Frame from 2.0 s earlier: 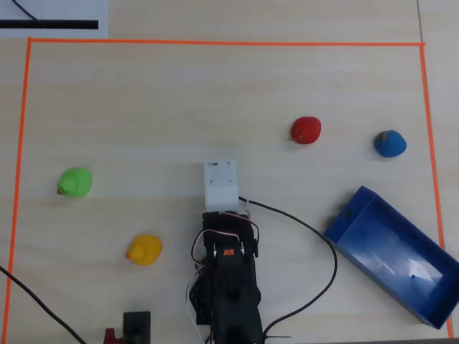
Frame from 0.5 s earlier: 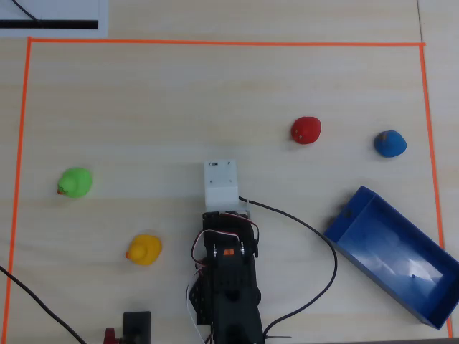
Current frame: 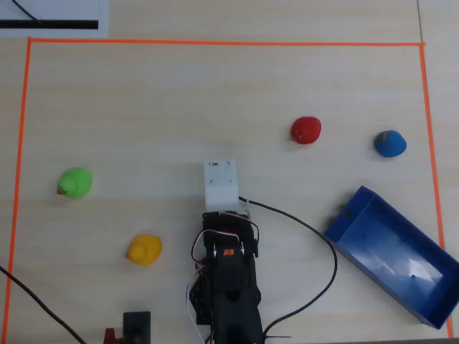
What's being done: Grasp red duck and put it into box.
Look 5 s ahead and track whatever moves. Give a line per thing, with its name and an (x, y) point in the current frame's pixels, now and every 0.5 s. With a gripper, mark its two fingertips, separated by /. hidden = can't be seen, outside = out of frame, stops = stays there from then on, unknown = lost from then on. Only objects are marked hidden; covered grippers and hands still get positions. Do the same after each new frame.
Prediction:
gripper: (224, 216)/(221, 216) (224, 216)/(221, 216) (224, 216)/(221, 216) (224, 216)/(221, 216) (224, 199)/(223, 199) (275, 112)/(274, 111) (336, 114)/(314, 99) (324, 131)/(299, 117) (315, 145)/(294, 136) (315, 144)/(297, 137) (322, 133)/(302, 126)

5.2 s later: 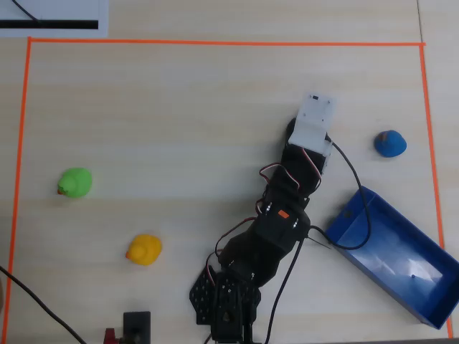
red duck: hidden (316, 118) hidden hidden hidden hidden hidden (369, 258) stops
gripper: (323, 131)/(303, 123) (322, 130)/(315, 128) (341, 138)/(335, 134) (402, 209)/(398, 203) (413, 271)/(411, 265) (407, 271)/(403, 261) (410, 262)/(401, 242) (326, 169)/(322, 166) (221, 204)/(221, 204) (218, 219)/(218, 219) (227, 216)/(222, 216)

